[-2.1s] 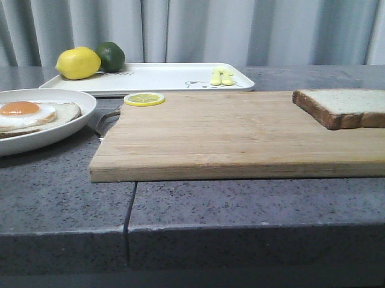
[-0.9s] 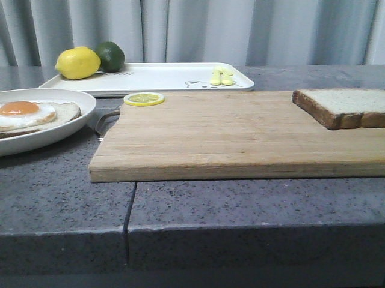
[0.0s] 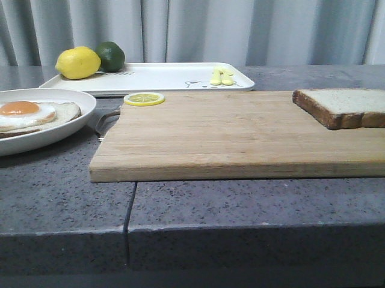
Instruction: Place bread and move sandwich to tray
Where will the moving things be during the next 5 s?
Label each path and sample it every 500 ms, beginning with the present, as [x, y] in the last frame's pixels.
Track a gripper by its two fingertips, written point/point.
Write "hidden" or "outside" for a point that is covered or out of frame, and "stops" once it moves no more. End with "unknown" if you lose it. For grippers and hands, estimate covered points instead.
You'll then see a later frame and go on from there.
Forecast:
plain bread slice: [349, 108] [349, 108] [349, 107] [348, 107] [310, 70] [261, 23] [180, 8] [73, 34] [25, 64] [23, 77] [26, 81]
robot's right gripper: outside outside outside outside outside outside outside outside/[106, 6] [35, 38]/[45, 49] [41, 52]/[51, 62] [33, 51]/[62, 79]

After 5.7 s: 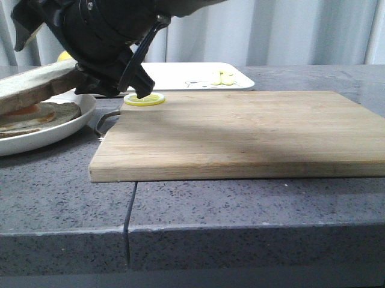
plain bread slice: [31, 87] [34, 93] [36, 96] stops
robot's right gripper: [24, 46]/[68, 84] [41, 49]/[86, 82] outside/[108, 17] outside outside outside outside stops

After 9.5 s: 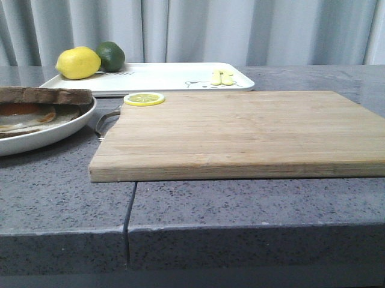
plain bread slice: [36, 96] [37, 96] [40, 92] [52, 67] [72, 22] [105, 18] [139, 34] [158, 51] [159, 59] [157, 61] [159, 63]
round white plate: [23, 122] [23, 122] [26, 117] [41, 95] [58, 38] [91, 35] [128, 51] [148, 66] [149, 73] stops
fried egg: [20, 115] [20, 115] [24, 110] [42, 86] [57, 32] hidden hidden hidden hidden hidden hidden
bread slice with egg: [28, 121] [28, 121] [30, 117] [44, 97] [58, 40] [93, 37] hidden hidden hidden hidden hidden
robot's left gripper: outside outside outside outside outside [41, 30]/[42, 29] [86, 51]/[87, 50] [108, 70]/[109, 69] [111, 75]/[112, 75] [109, 78]/[110, 78] [109, 79]/[110, 78]

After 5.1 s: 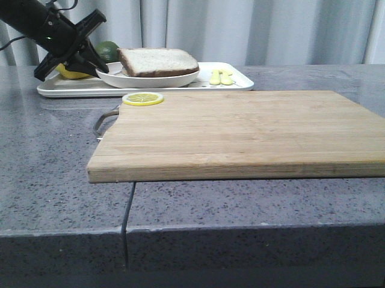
robot's left gripper: [110, 78]/[113, 76] [98, 79]/[111, 67] outside outside outside outside outside outside outside outside outside

